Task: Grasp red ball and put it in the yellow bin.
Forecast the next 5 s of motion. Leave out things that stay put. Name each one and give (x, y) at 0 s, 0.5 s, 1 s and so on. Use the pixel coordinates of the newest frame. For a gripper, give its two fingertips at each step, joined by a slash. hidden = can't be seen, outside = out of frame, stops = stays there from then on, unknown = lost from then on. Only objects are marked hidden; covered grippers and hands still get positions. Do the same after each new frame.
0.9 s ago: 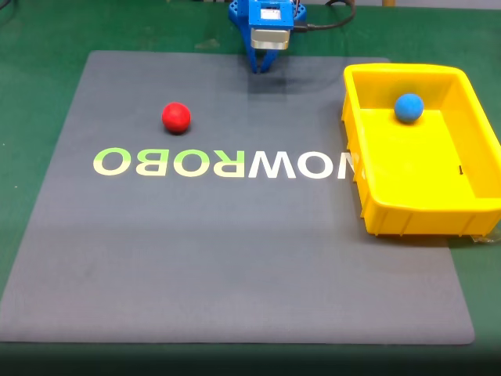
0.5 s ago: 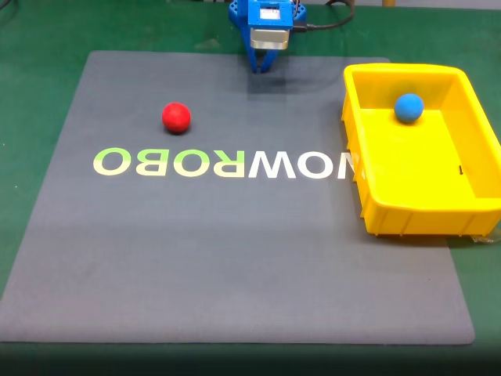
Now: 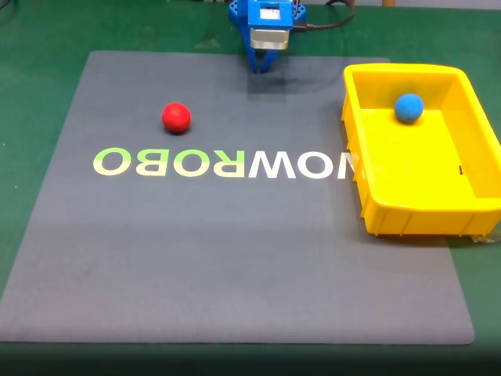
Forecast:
red ball: (176, 117) (176, 117) (176, 117) (176, 117) (176, 117) (176, 117) (172, 117) (189, 108) (247, 85) (386, 68) (451, 95)
blue gripper: (255, 72)/(262, 72) (237, 63)/(287, 64) (195, 71)/(247, 80) (165, 88)/(218, 99) (154, 106)/(207, 118) (153, 116)/(201, 128) (152, 123)/(190, 134) (175, 116)/(203, 124) (229, 98)/(264, 102) (375, 85)/(407, 79) (444, 112)/(470, 103)

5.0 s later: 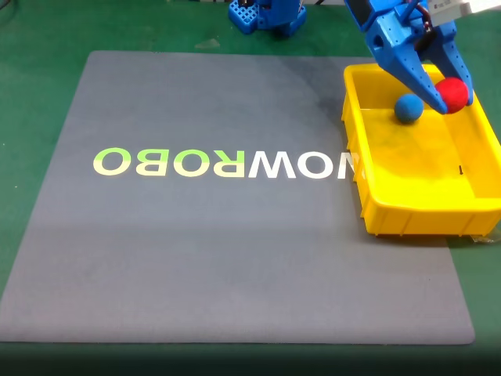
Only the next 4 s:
red ball: (451, 95) (449, 154) (437, 159) (437, 157) stops
blue gripper: (444, 112)/(470, 103) (447, 111)/(499, 84) (422, 65)/(474, 45) (306, 65)/(324, 60) (270, 74)/(280, 73) (265, 76)/(274, 75) stops

